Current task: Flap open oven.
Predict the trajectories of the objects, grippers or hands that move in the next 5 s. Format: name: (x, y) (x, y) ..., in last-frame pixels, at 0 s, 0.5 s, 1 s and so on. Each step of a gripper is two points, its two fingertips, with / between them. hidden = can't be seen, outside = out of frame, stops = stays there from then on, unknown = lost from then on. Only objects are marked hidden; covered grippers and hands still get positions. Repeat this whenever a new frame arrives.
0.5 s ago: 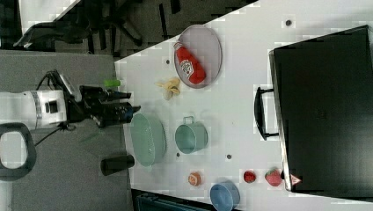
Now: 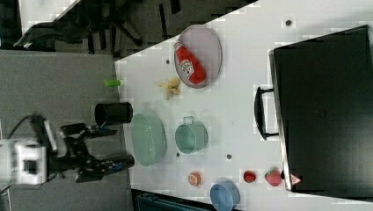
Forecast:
oven door with black handle: (276, 115) (276, 115) (276, 115) (276, 115) (276, 115) (276, 115) (275, 115) (275, 114) (268, 112) (265, 111) (265, 110)
robot gripper: (117, 132)/(127, 165) (143, 135)/(151, 157) (170, 138)/(174, 149) (198, 135)/(200, 141) (229, 126)/(230, 130) (260, 117)/(258, 121) (266, 117)/(265, 120) (273, 117)/(272, 120) (259, 115)/(258, 117) (253, 113)/(253, 116) (240, 108)/(240, 110)

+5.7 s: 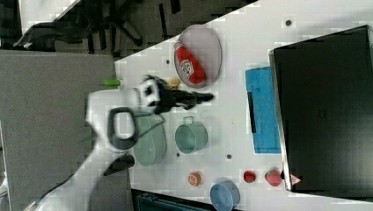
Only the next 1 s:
robot gripper: (212, 96)/(213, 97) (184, 109)/(186, 113) (156, 123)/(159, 128)

